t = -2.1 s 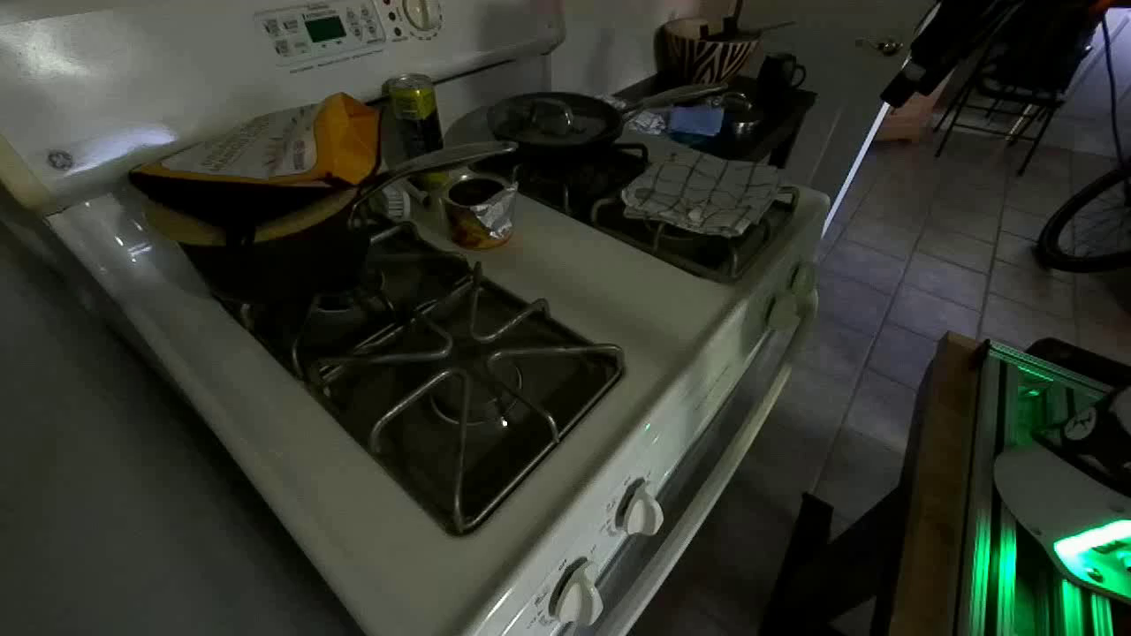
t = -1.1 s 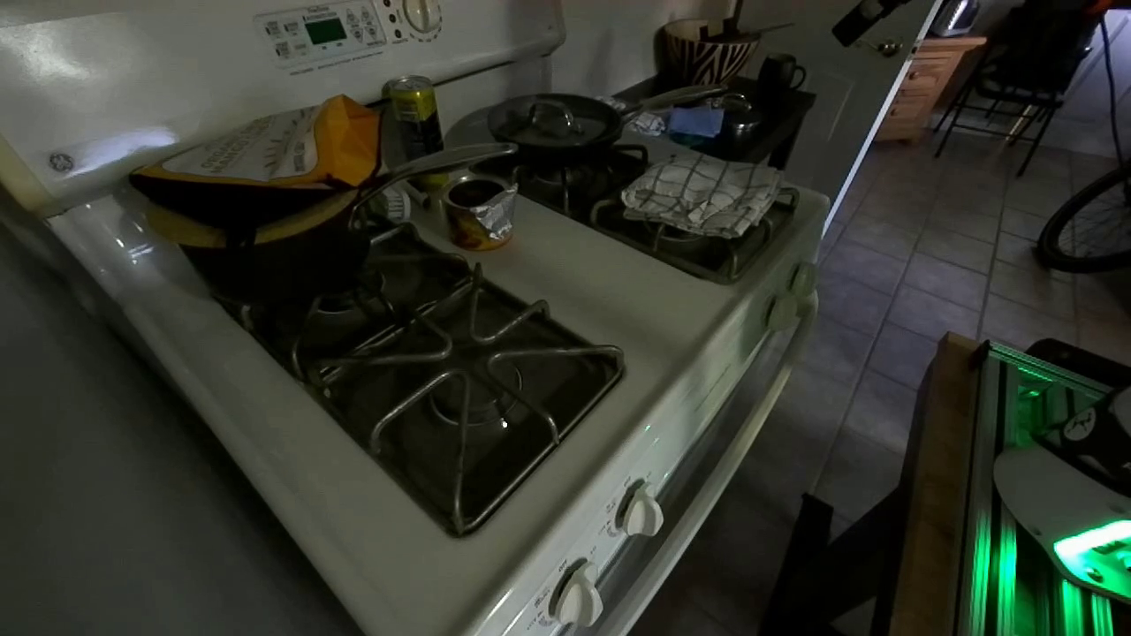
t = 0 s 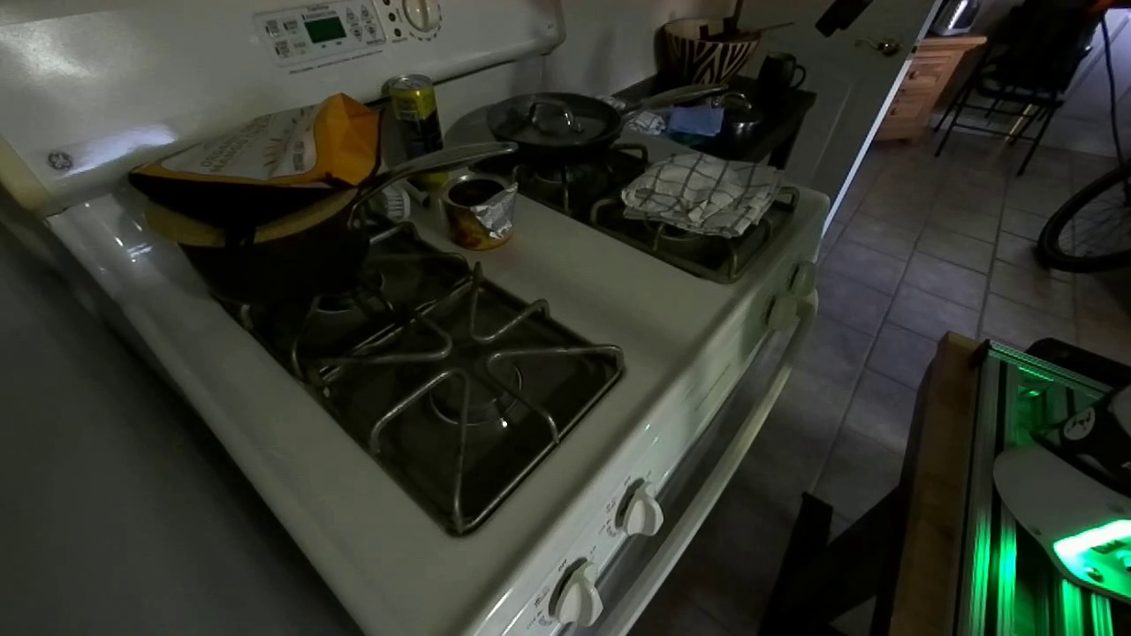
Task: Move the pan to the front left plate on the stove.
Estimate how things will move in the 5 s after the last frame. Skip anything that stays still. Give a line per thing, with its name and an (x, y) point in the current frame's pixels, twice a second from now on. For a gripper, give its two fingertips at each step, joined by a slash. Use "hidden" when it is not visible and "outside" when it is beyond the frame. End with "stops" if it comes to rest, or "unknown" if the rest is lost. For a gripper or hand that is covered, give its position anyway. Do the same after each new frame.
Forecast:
gripper: (820, 32)/(834, 27) (806, 3)/(823, 8) outside/(751, 17) (706, 13)/(722, 45) (688, 51)/(706, 78) (671, 72)/(685, 99) (663, 78)/(675, 104) (654, 94)/(667, 119) (650, 101)/(663, 123) (649, 119)/(657, 131) (650, 123)/(655, 132)

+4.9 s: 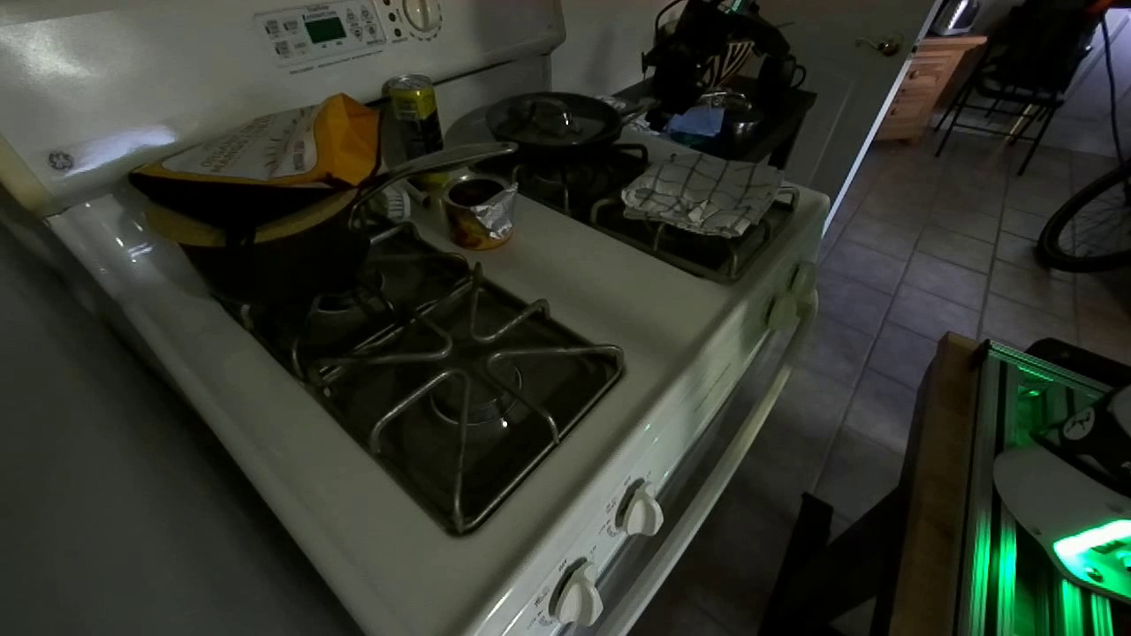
gray frying pan with glass lid: (564, 124) (564, 124) (564, 124) (564, 124) (564, 125) (568, 128) (576, 117) (584, 100) (592, 83) (602, 74) (622, 104)
gripper: (650, 123)/(655, 131) (648, 121)/(659, 138) (649, 130)/(652, 136) (647, 130)/(648, 132) (645, 125)/(647, 127) (649, 123)/(651, 125) (660, 104)/(663, 107) (666, 87)/(669, 89) (687, 48)/(691, 51) (689, 35)/(695, 38) (707, 34)/(715, 38)

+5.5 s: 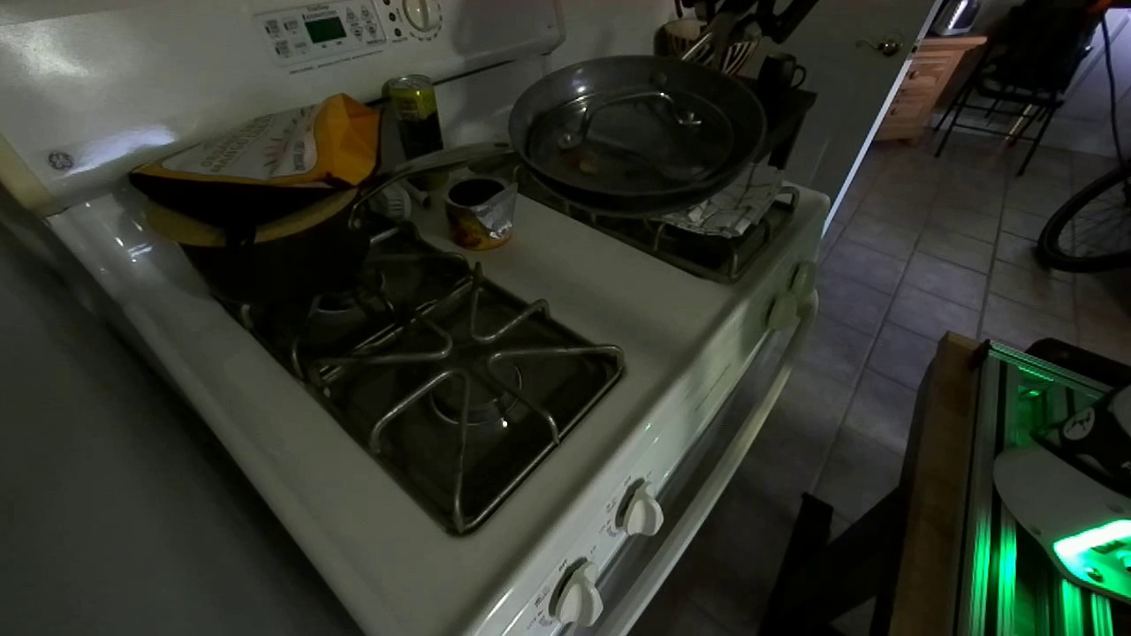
gray frying pan with glass lid: (640, 132) (616, 192) (521, 230) (510, 264) (499, 299) (491, 319) (482, 326) (470, 329) (461, 333) (460, 341) (458, 344)
gripper: (706, 58)/(714, 61) (686, 110)/(695, 113) (628, 135)/(637, 139) (615, 177)/(624, 182) (608, 200)/(616, 204) (599, 218)/(607, 222) (587, 229)/(595, 233) (575, 237)/(583, 241) (566, 237)/(573, 240) (563, 244)/(571, 248) (558, 247)/(566, 251)

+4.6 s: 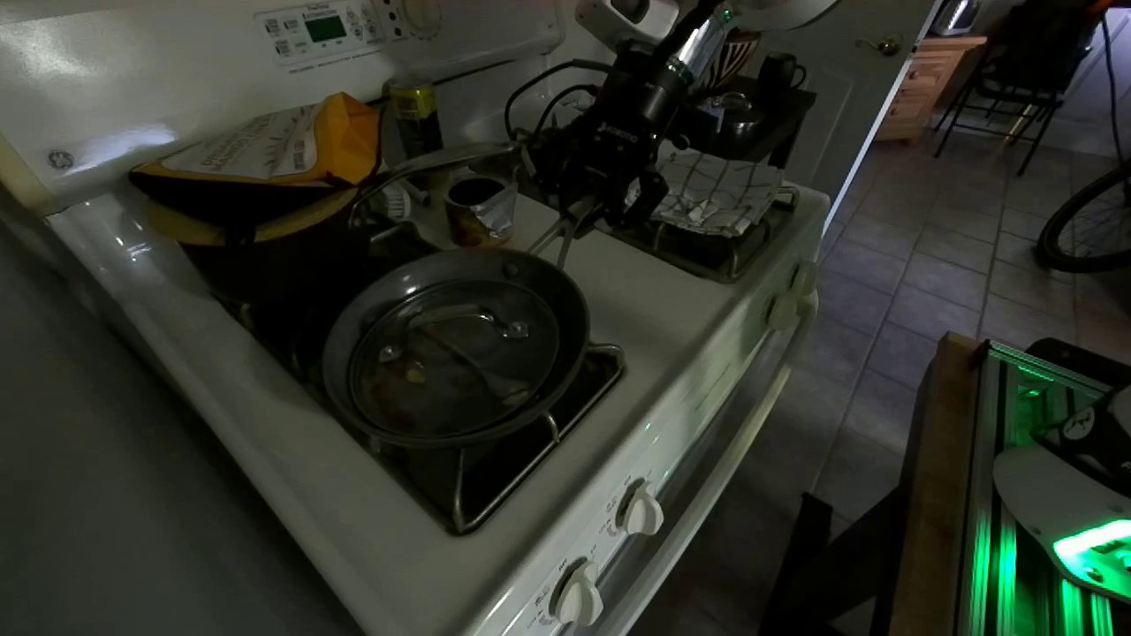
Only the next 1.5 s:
gripper: (564, 246)/(571, 250) (558, 246)/(565, 250) (573, 247)/(579, 250) (566, 220)/(607, 239)

